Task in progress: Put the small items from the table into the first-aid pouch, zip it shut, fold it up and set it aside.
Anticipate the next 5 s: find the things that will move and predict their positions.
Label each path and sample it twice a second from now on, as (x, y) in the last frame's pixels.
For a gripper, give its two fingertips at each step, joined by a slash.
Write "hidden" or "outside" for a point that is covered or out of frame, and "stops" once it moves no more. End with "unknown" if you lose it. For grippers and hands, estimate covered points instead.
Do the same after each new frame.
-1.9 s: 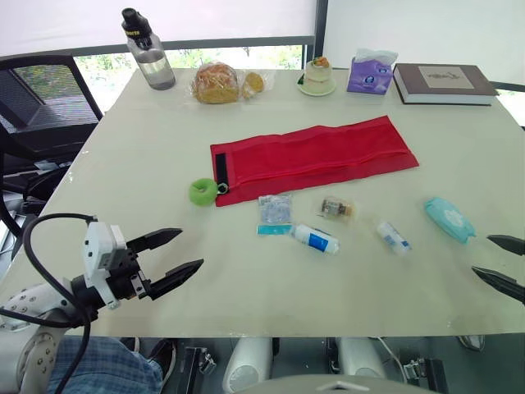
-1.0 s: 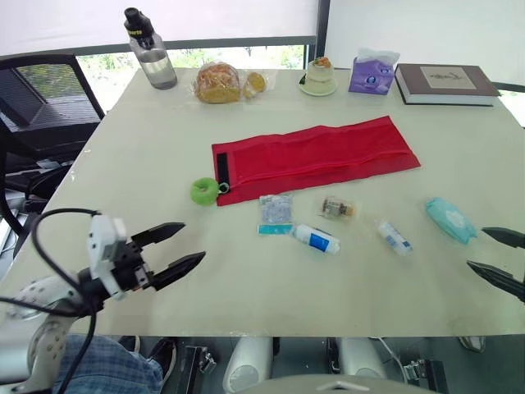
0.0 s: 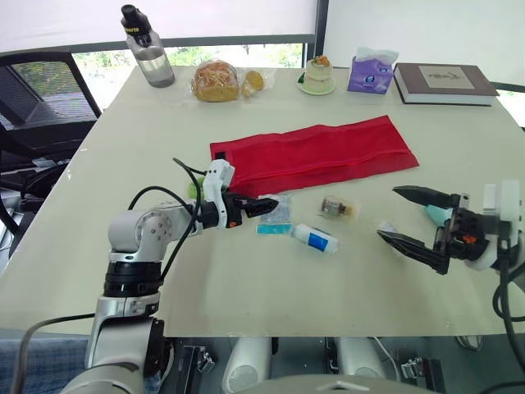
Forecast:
clear packet with blue header: (275, 215) (285, 220) (285, 205) (275, 199) (263, 210) (245, 219) (247, 219) (252, 219) (257, 215) (277, 187) (313, 144)
left gripper: (269, 199)/(279, 202) (273, 205)/(280, 207) (274, 189)/(277, 191) (263, 187)/(265, 189) (245, 204)/(247, 205) (224, 215)/(226, 217) (237, 211)/(240, 213) (240, 210)/(241, 213) (242, 204)/(244, 207) (261, 175)/(262, 177) (294, 128)/(294, 130)
right gripper: (391, 189)/(377, 231) (385, 178)/(368, 220) (372, 175)/(353, 214) (360, 179)/(340, 215) (352, 185)/(333, 217) (344, 185)/(326, 218) (340, 187)/(323, 220) (340, 187)/(323, 219) (340, 186)/(322, 218) (338, 179)/(318, 207) (335, 157)/(306, 161)

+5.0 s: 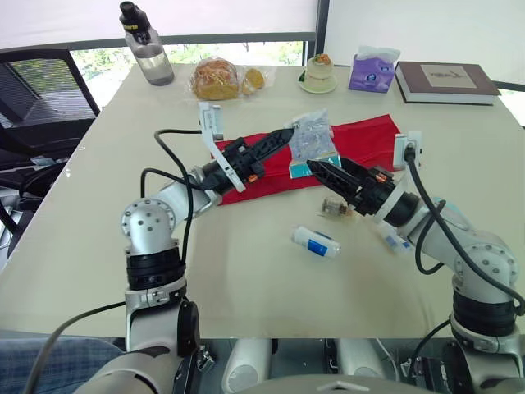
red first-aid pouch: (313, 159) (306, 156) (306, 156) (306, 156) (306, 156) (306, 156) (306, 156) (306, 156) (308, 154) (320, 152) (347, 153)
clear packet with blue header: (313, 144) (317, 153) (317, 155) (317, 157) (317, 158) (318, 161) (324, 167) (325, 167) (328, 171) (329, 177) (320, 186)
left gripper: (294, 128)/(294, 130) (303, 138)/(304, 140) (302, 141)/(303, 144) (303, 142)/(305, 144) (304, 142)/(306, 144) (287, 149)/(295, 153) (233, 165)/(253, 179) (238, 170)/(247, 186) (240, 170)/(245, 179) (253, 171)/(256, 174) (283, 175)/(284, 177)
right gripper: (335, 157)/(306, 161) (323, 154)/(316, 154) (320, 162)/(317, 163) (320, 163)/(317, 165) (319, 164)/(317, 166) (321, 166)/(318, 168) (327, 172)/(324, 173) (328, 172)/(325, 174) (330, 176)/(328, 178) (330, 181)/(329, 183) (322, 188)/(320, 189)

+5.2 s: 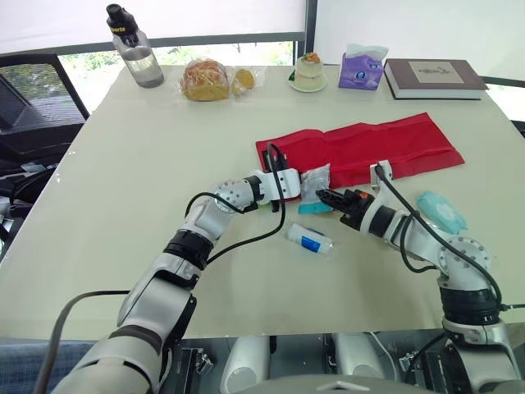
red first-aid pouch: (358, 155) (355, 158) (350, 158) (346, 158) (345, 160) (344, 161) (343, 162) (342, 162) (340, 163) (336, 163) (322, 156)
clear packet with blue header: (315, 190) (305, 197) (296, 193) (293, 185) (294, 176) (292, 175) (291, 175) (290, 176) (288, 177) (282, 174) (269, 173)
left gripper: (294, 176)/(295, 179) (293, 176)/(295, 179) (290, 176)/(292, 179) (290, 179)/(291, 182) (290, 180)/(291, 183) (289, 180)/(290, 182) (287, 180)/(289, 182) (286, 180)/(287, 182) (285, 181)/(286, 183) stops
right gripper: (317, 190)/(316, 192) (308, 196)/(305, 198) (299, 191)/(297, 193) (297, 184)/(295, 186) (297, 179)/(295, 182) (295, 173)/(291, 176) (297, 171)/(291, 175) (304, 175)/(296, 181) (305, 178)/(297, 184) (290, 176)/(287, 178) (281, 166)/(279, 168)

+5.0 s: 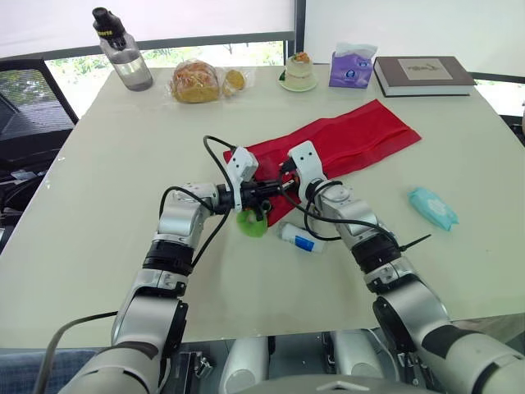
red first-aid pouch: (322, 156) (322, 163) (305, 163) (283, 164) (279, 165) (282, 164) (282, 164) (284, 164) (291, 164) (297, 163) (301, 164)
clear packet with blue header: (269, 173) (263, 181) (240, 174) (215, 167) hidden hidden hidden hidden hidden hidden hidden
left gripper: (285, 185)/(286, 187) (276, 193)/(277, 195) (245, 186)/(246, 188) (215, 177)/(215, 180) (225, 168)/(231, 181) (255, 154)/(267, 180) (269, 157)/(276, 174) (276, 167)/(276, 169) (284, 169)/(285, 171) (291, 170)/(292, 173) (296, 172)/(297, 175)
right gripper: (281, 166)/(279, 168) (302, 167)/(299, 170) (357, 170)/(347, 179) (396, 178)/(371, 205) (402, 181)/(374, 210) (402, 180)/(374, 208) (397, 177)/(367, 208) (391, 177)/(364, 213) (425, 177)/(405, 222) (437, 183)/(424, 232) (366, 209)/(351, 249)

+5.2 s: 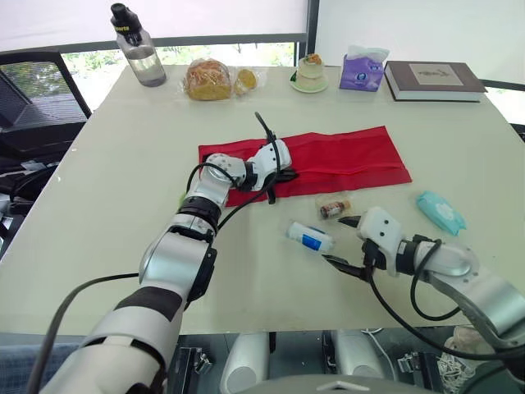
red first-aid pouch: (303, 164) (304, 164) (307, 165) (313, 167) (320, 168) (326, 170) (324, 170) (322, 170) (321, 169) (316, 169) (311, 168)
large bandage roll with blue label: (310, 237) (310, 239) (319, 208) (316, 193) (312, 179) (308, 165) (308, 165) (306, 164) (302, 162) (298, 161) (294, 161)
left gripper: (298, 173)/(299, 176) (299, 172)/(299, 175) (303, 170)/(304, 172) (309, 168)/(310, 171) (315, 167)/(316, 169) (322, 165)/(322, 167) (320, 168)/(320, 171) (318, 170)/(319, 172) (317, 169)/(317, 172) (309, 168)/(310, 170) (302, 167)/(303, 170)
right gripper: (337, 220)/(322, 255) (328, 238)/(322, 249) (338, 213)/(333, 219) (329, 197)/(325, 202) (320, 181)/(316, 185) (311, 165)/(308, 168) (327, 173)/(316, 188) (323, 174)/(315, 185) (310, 172)/(307, 175) (350, 177)/(342, 183) (410, 186)/(389, 203)

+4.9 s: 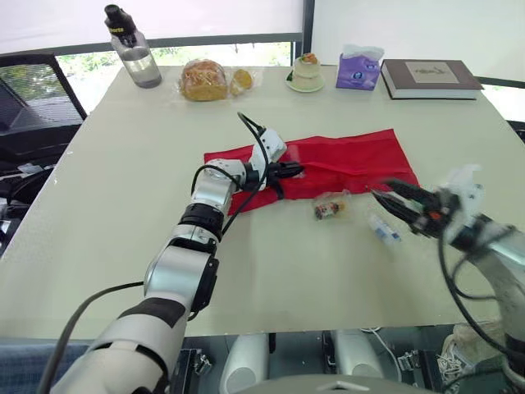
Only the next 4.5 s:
red first-aid pouch: (312, 168) (310, 168) (309, 167) (314, 167) (317, 167) (316, 167) (321, 168) (334, 172) stops
small wrapped bandage roll: (385, 229) (386, 230) (388, 231) (390, 233) (390, 233) (380, 218) (356, 190) (337, 173) (330, 166) (328, 166)
left gripper: (304, 167)/(304, 169) (301, 167)/(302, 170) (300, 165)/(301, 167) (307, 165)/(308, 167) (311, 165)/(312, 167) (311, 166)/(312, 168) (316, 168)/(317, 170) (330, 168)/(331, 170) (332, 168)/(333, 170) (328, 169)/(329, 171)
right gripper: (382, 181)/(371, 190) (465, 202)/(432, 234) (499, 220)/(469, 258) (453, 232)/(426, 261) (415, 237)/(394, 255) (390, 221)/(379, 228) (365, 192)/(359, 198) (342, 172)/(338, 176) (336, 165)/(331, 169) (341, 170)/(337, 175)

